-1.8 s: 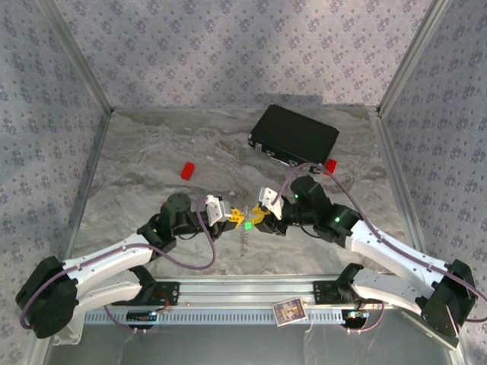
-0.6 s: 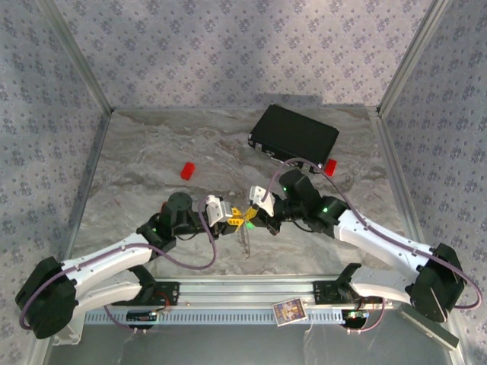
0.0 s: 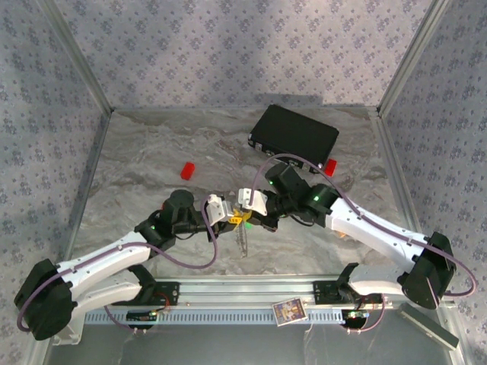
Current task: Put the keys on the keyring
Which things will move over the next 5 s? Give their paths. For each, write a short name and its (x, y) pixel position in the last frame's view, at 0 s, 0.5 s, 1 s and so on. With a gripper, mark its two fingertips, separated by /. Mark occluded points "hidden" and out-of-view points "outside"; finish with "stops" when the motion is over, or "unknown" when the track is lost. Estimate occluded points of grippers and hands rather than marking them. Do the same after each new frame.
robot's right gripper: (245, 218)/(245, 217) (252, 219)/(253, 213) (250, 223)/(252, 215) (247, 222)/(247, 222) (249, 224)/(251, 218) (248, 221)/(249, 215) (246, 219)/(246, 219) (246, 217)/(246, 216) (246, 219)/(246, 219) (250, 221)/(251, 213) (252, 228)/(255, 218)

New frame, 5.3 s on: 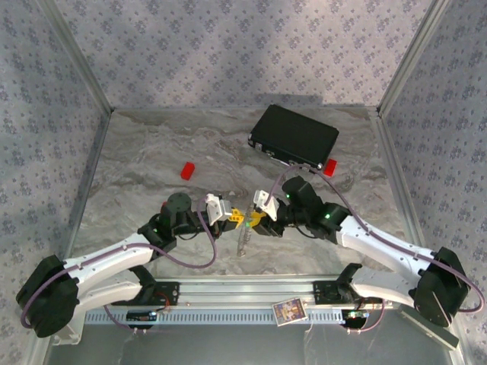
metal keyring plate with small rings: (245, 230) (243, 230) (238, 230) (244, 232) (245, 230) (244, 231) (244, 232) (246, 231) (248, 231) (236, 228) (221, 224)
key with green tag: (247, 224) (247, 223) (245, 225) (247, 222) (249, 222) (250, 221) (250, 220) (250, 218) (251, 216) (239, 212) (225, 206)
robot's left gripper: (244, 217)/(244, 217) (244, 217)/(244, 217) (244, 219)/(244, 219) (244, 218)/(244, 219) (244, 218)/(244, 219) (244, 218)/(244, 218) (244, 218)/(244, 218) (243, 218)/(243, 218) (243, 216)/(243, 216) (241, 208)/(244, 220) (190, 175)/(208, 185)
robot's right gripper: (250, 225)/(252, 218) (249, 222)/(249, 222) (247, 225)/(247, 225) (249, 222)/(249, 221) (247, 227)/(249, 219) (245, 225)/(248, 216) (246, 223)/(249, 216) (246, 220)/(247, 217) (253, 216)/(253, 216) (256, 213)/(256, 213) (232, 206)/(232, 206)

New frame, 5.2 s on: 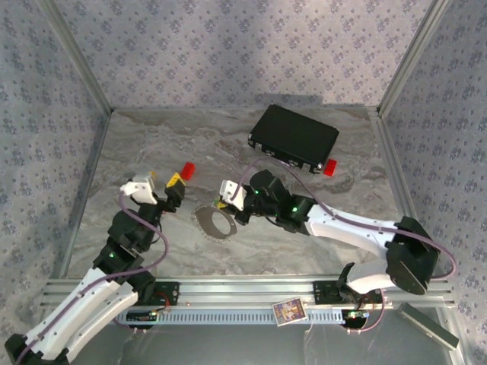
metal keyring plate with small rings: (215, 223) (216, 225) (235, 229) (237, 230) (238, 231) (240, 231) (240, 231) (239, 231) (238, 231) (239, 231) (242, 227)
key with green tag: (219, 204) (237, 205) (264, 221) (268, 224) (273, 227) (276, 229) (276, 228) (276, 228) (276, 228) (273, 224) (268, 217)
robot's left gripper: (157, 173)/(179, 175) (164, 182)/(185, 180) (171, 184)/(192, 182) (173, 182)/(193, 181) (173, 182)/(193, 181) (179, 182)/(199, 182) (193, 187)/(210, 188) (205, 192)/(221, 194) (205, 192)/(221, 194) (204, 191)/(220, 193) (201, 186)/(217, 190)
robot's right gripper: (219, 203)/(219, 203) (239, 203)/(239, 203) (263, 214)/(263, 214) (276, 226)/(276, 225) (283, 234)/(284, 225) (264, 210)/(269, 207) (269, 212)/(275, 212) (266, 218)/(270, 218) (264, 219)/(266, 219) (265, 218)/(265, 218) (264, 205)/(265, 205)

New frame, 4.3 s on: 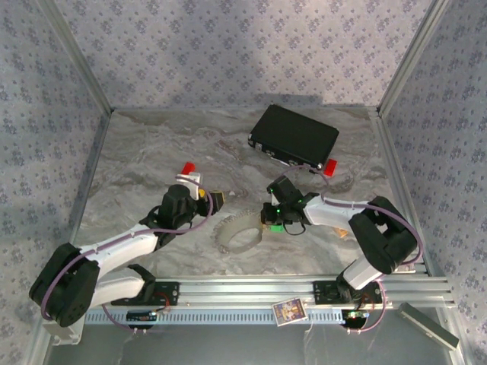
metal keyring plate with small rings: (237, 232) (241, 229) (245, 227) (250, 229) (248, 227) (247, 227) (246, 227) (237, 228) (241, 230) stops
key with green tag: (275, 227) (270, 220) (262, 216) (256, 216) (252, 215) (250, 217) (248, 217) (239, 218) (239, 222) (242, 220) (243, 219)
robot's left gripper: (205, 192)/(221, 194) (201, 187)/(217, 190) (213, 184)/(226, 192) (227, 192)/(233, 200) (235, 204)/(237, 210) (236, 211)/(237, 216) (233, 211)/(235, 218) (236, 218)/(236, 219) (237, 220)/(237, 220) stops
robot's right gripper: (263, 218)/(264, 218) (266, 209)/(266, 209) (260, 205)/(260, 205) (249, 207)/(249, 206) (245, 212)/(245, 212) (243, 216)/(243, 216) (244, 215)/(244, 215) (239, 218)/(239, 217) (246, 211)/(249, 204) (246, 221)/(248, 214) (243, 218)/(243, 218)

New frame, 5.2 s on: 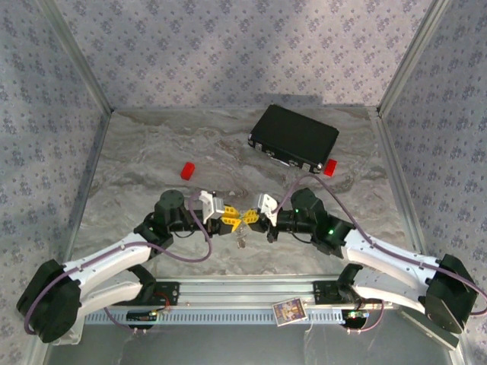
metal keyring plate with small rings: (241, 230) (246, 229) (243, 230) (241, 230) (244, 230) (245, 230) (242, 231) (234, 226) (191, 193) (148, 186) (125, 190)
key with green tag: (243, 218) (240, 218) (242, 221) (244, 224) (244, 223) (243, 223) (239, 228) (226, 226) hidden hidden hidden
robot's left gripper: (240, 216)/(241, 221) (240, 215)/(242, 224) (241, 223)/(241, 223) (242, 224)/(242, 224) (243, 222)/(243, 222) (243, 219)/(244, 225) (242, 222)/(242, 222) (234, 212)/(234, 212) (189, 180)/(189, 180) (125, 174)/(125, 174) (107, 180)/(108, 180)
robot's right gripper: (243, 219)/(243, 219) (244, 218)/(244, 218) (245, 223)/(245, 223) (252, 224)/(253, 217) (247, 223)/(248, 217) (246, 221)/(246, 221) (245, 222)/(245, 222) (250, 214)/(253, 202) (221, 210)/(227, 202) (173, 214)/(179, 207) (155, 215)/(161, 205)

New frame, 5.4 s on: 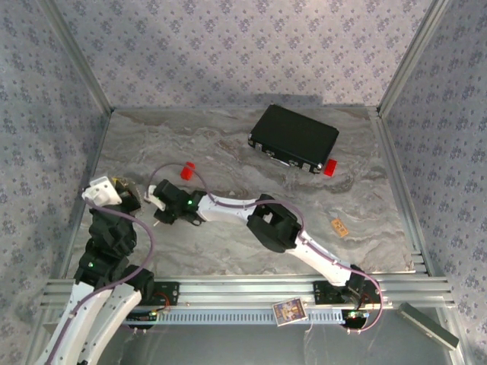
metal keyring plate with small rings: (129, 191) (142, 186) (167, 190) (191, 193) (193, 194) (194, 189) (194, 190) (195, 192) (194, 192) (195, 190) (199, 195)
key with red tag: (160, 219) hidden hidden (243, 236) (243, 236) (243, 236) (244, 236) (245, 237) (245, 237) (246, 236) (250, 226)
robot's left gripper: (112, 180)/(112, 180) (130, 177)/(130, 176) (169, 177)/(169, 177) (182, 175)/(182, 175) (184, 175)/(184, 176) (184, 175)/(184, 175) (185, 176)/(185, 176) (185, 176)/(185, 176) (185, 175)/(185, 175) (185, 176)/(185, 176) (202, 183)/(202, 183)
robot's right gripper: (160, 214)/(164, 207) (199, 226)/(202, 221) (235, 231)/(241, 224) (245, 229)/(252, 222) (243, 225)/(254, 226) (241, 232)/(249, 234) (245, 232)/(249, 233) (248, 233)/(248, 233) (247, 232)/(249, 233) (248, 232)/(248, 232) (255, 203)/(255, 203)

